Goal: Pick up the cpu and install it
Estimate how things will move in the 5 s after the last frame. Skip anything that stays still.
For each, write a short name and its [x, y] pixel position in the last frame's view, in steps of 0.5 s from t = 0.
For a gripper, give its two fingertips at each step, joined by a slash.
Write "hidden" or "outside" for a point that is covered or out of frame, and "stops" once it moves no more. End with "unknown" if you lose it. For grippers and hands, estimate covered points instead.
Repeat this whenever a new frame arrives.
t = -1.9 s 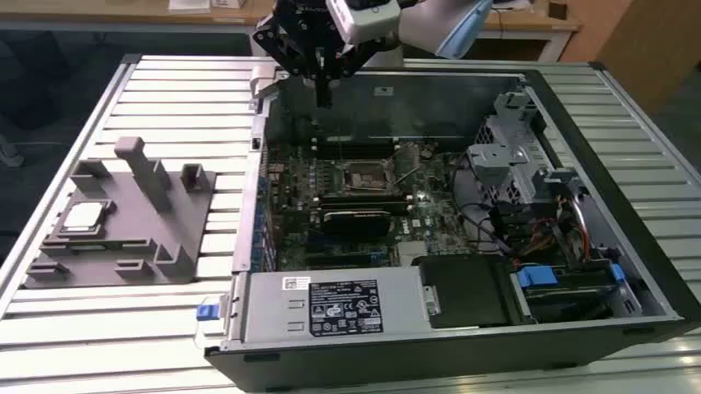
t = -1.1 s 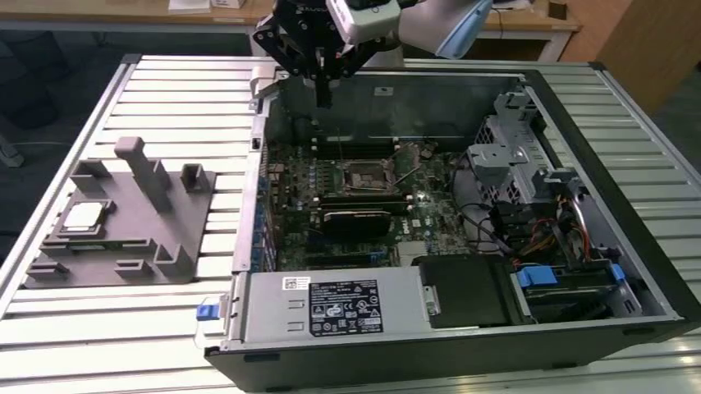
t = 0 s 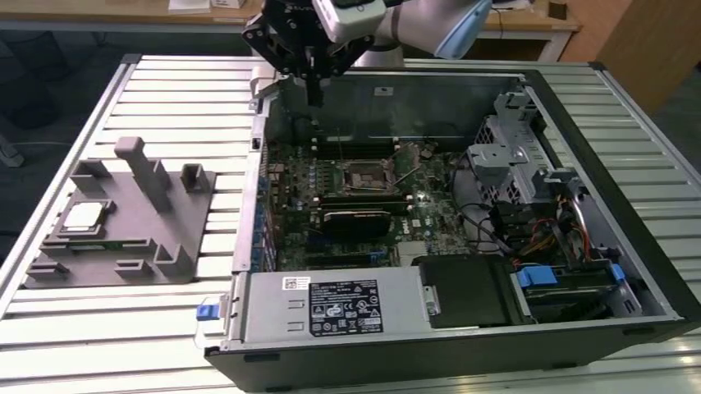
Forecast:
gripper: [314, 102]/[314, 102] [306, 102]/[306, 102] [297, 102]/[296, 102] [286, 102]/[286, 102] [277, 102]/[276, 102] [268, 102]/[267, 102] [260, 102]/[260, 102] [251, 102]/[251, 102] [243, 102]/[242, 102] [236, 102]/[235, 102] [229, 102]/[229, 102]

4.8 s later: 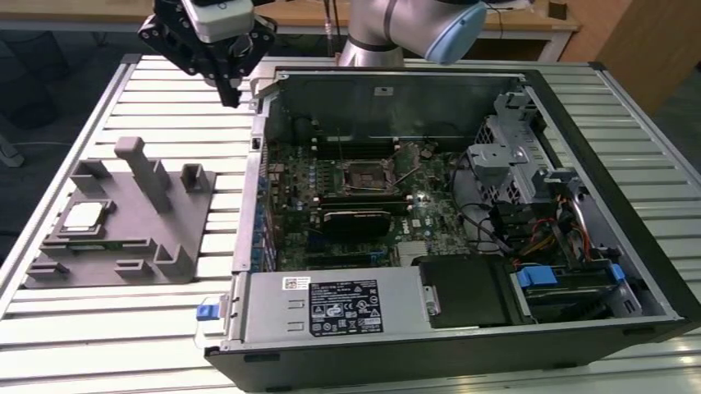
gripper: [232, 102]/[232, 102] [226, 102]/[225, 102] [221, 102]/[220, 102] [215, 101]/[215, 101] [210, 101]/[210, 101] [205, 101]/[205, 101] [201, 101]/[201, 101] [196, 101]/[196, 101] [189, 101]/[189, 100] [182, 100]/[182, 100] [174, 100]/[174, 100]

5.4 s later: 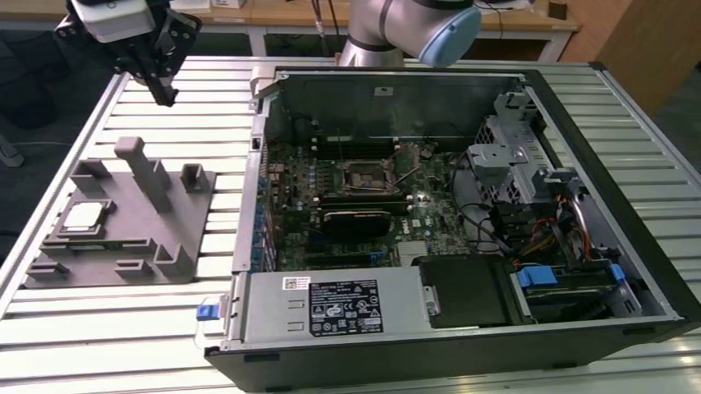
gripper: [168, 100]/[167, 100] [160, 100]/[159, 100] [151, 100]/[150, 100] [141, 100]/[141, 100] [130, 100]/[129, 100] [117, 100]/[116, 100] [103, 100]/[103, 100] [89, 100]/[88, 100] [73, 100]/[73, 100] [59, 100]/[58, 100] [45, 101]/[45, 101]

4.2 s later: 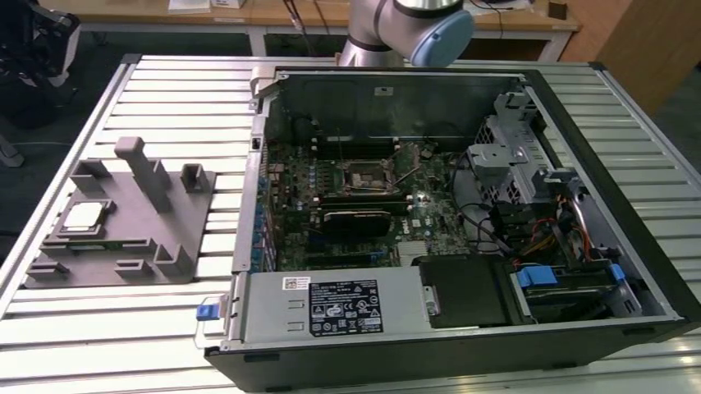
gripper: [67, 100]/[67, 100] [53, 100]/[52, 100] [40, 101]/[40, 101] [37, 105]/[36, 105] [40, 112]/[40, 112] [44, 120]/[43, 120] [46, 128]/[46, 128] [51, 134]/[50, 134] [55, 140]/[54, 140] [59, 146]/[58, 146] [63, 151]/[63, 151]

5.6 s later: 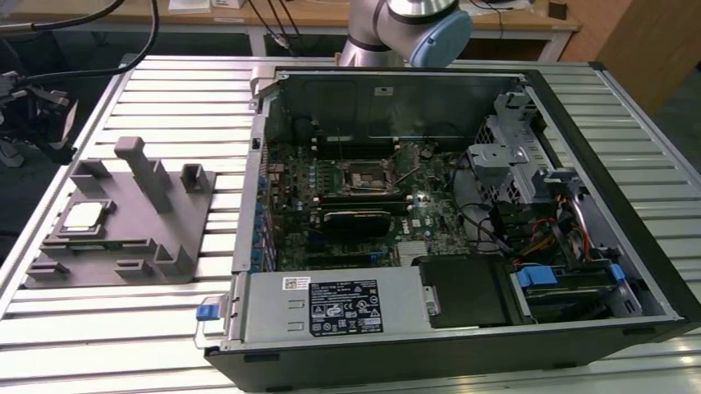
gripper: [68, 158]/[67, 158] [70, 161]/[69, 161] [70, 162]/[70, 162] [71, 163]/[70, 163] [71, 164]/[71, 164] [72, 167]/[71, 167] [72, 168]/[71, 168] [72, 171]/[72, 171] [73, 173]/[72, 173] [74, 176]/[73, 176] [77, 180]/[76, 180]

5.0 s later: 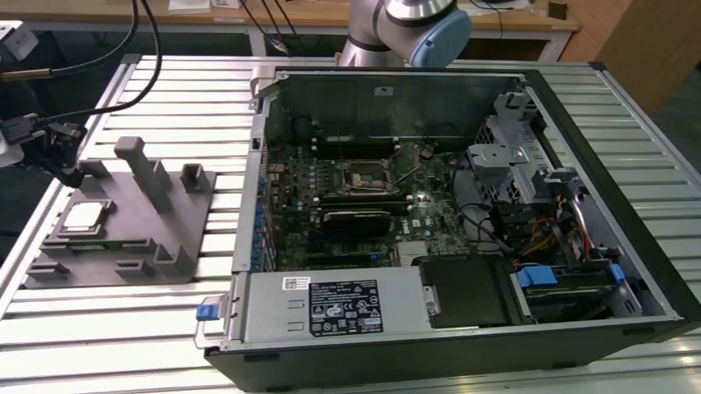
gripper: [77, 180]/[76, 180] [79, 184]/[79, 184] [79, 188]/[79, 188] [78, 192]/[77, 192] [80, 196]/[80, 196] [81, 198]/[81, 198] [80, 199]/[79, 199] [79, 200]/[78, 200] [81, 203]/[80, 203] stops

